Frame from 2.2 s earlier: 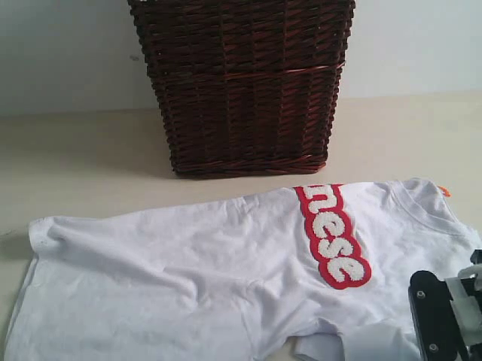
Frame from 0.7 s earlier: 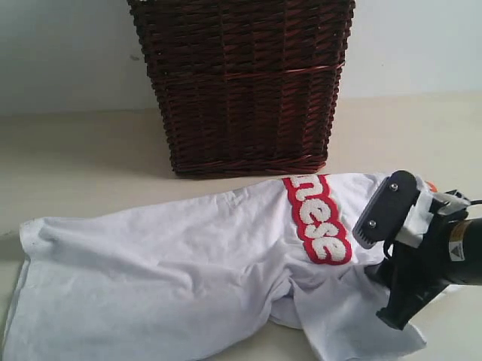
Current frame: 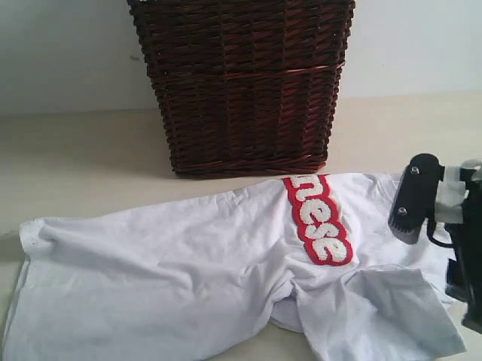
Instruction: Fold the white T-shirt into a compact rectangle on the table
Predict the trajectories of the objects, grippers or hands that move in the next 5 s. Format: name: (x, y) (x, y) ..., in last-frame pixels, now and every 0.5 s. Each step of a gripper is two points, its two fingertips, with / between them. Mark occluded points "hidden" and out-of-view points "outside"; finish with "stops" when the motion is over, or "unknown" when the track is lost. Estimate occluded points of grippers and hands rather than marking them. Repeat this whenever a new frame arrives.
white T-shirt: (224, 272) (224, 272) (222, 271) (221, 269) (220, 262) (220, 263) (220, 263) (220, 263) (220, 264) (219, 269) (212, 262)
robot's right gripper: (450, 294)/(462, 250) (429, 352)/(448, 321) (426, 336)/(428, 334) (337, 290)/(338, 289) (378, 153)/(379, 153) (394, 173)/(400, 172) (368, 158)/(371, 157) (412, 321)/(401, 306) (380, 305)/(379, 302) (371, 347)/(370, 346) (316, 235)/(316, 235)

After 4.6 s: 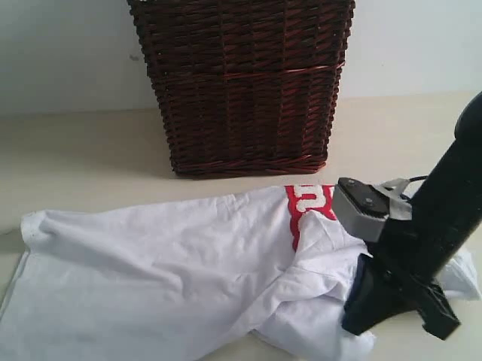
white T-shirt: (218, 271) (211, 259) (209, 257) (209, 257) (209, 257) (209, 256) (214, 256) (218, 254) (225, 250) (226, 250) (232, 262)
robot's right gripper: (348, 330)/(347, 330) (325, 217)/(325, 216) (330, 227)/(345, 197) (322, 266)/(311, 224) (309, 234)/(309, 232) (363, 254)/(363, 253) (425, 216)/(425, 215) (376, 174)/(377, 173) (360, 183)/(368, 165) (354, 182)/(374, 165) (344, 206)/(345, 206)

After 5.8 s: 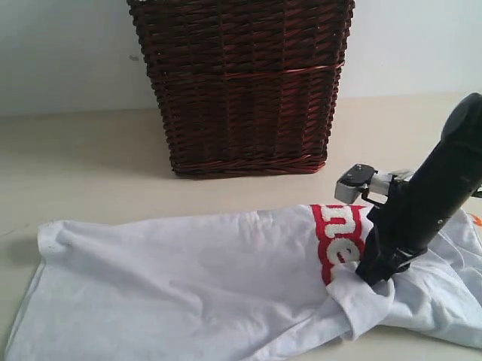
white T-shirt: (242, 283) (242, 283) (242, 283) (242, 283) (242, 283) (242, 283) (242, 283) (244, 283) (252, 283) (283, 285) (313, 286)
robot's right gripper: (358, 283)/(358, 283) (389, 243)/(404, 206) (397, 243)/(447, 224) (402, 242)/(451, 223) (409, 162)/(467, 135) (419, 249)/(474, 222) (429, 267)/outside (425, 271)/(480, 244) (442, 274)/(451, 270) (479, 280)/outside outside

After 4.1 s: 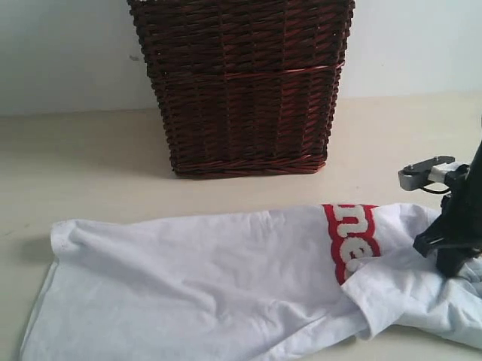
white T-shirt: (257, 284) (287, 285) (310, 286) (297, 286) (323, 289) (359, 294) (320, 281) (300, 263) (326, 262) (372, 270) (422, 282)
robot's right gripper: (448, 276)/(457, 272) (480, 280)/outside outside (478, 276)/outside outside outside outside (457, 178)/(460, 178) outside outside outside

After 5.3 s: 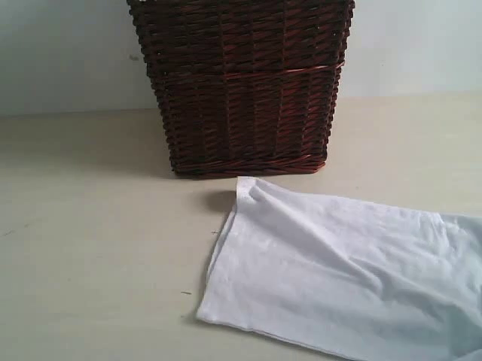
white T-shirt: (414, 287) (348, 253) (369, 252) (390, 252) (410, 251) (347, 250) (284, 248) (242, 249) (282, 258) (322, 267) (330, 269)
robot's right gripper: outside outside outside outside outside (362, 158)/(366, 158) (255, 197)/(259, 197) (213, 185)/(235, 175) (289, 226)/(290, 224) (426, 250)/(427, 249) (273, 245)/(298, 216)

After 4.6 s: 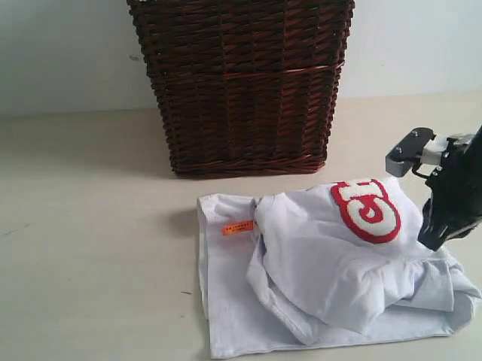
white T-shirt: (330, 269) (330, 269) (330, 269) (325, 271) (288, 274) (267, 277) (254, 279) (284, 273) (332, 268) (366, 277) (366, 277)
robot's right gripper: (426, 244)/(430, 238) (251, 272)/(277, 240) (263, 286)/(272, 274) (255, 242)/(258, 238) (201, 233)/(205, 230) (170, 197)/(174, 195) (142, 256)/(173, 230) (252, 248)/(254, 246) (346, 249)/(346, 249) (370, 91)/(370, 91) outside

